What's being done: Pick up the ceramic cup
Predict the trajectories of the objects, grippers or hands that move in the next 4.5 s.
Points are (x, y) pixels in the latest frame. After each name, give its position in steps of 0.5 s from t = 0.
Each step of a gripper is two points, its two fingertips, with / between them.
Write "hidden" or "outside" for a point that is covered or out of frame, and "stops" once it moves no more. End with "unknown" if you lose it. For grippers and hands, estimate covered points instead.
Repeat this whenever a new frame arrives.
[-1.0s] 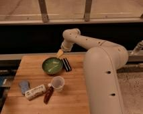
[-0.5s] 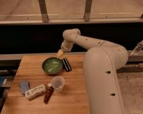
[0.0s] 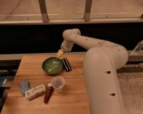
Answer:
robot's right gripper: (57, 58)/(67, 51) (57, 58)/(67, 51) (57, 58)/(67, 51) (57, 57)/(67, 51) (57, 59)/(66, 52) (62, 66)/(72, 58) (60, 74)/(70, 65) (59, 79)/(68, 69) (57, 81)/(66, 73) (59, 80)/(62, 77)

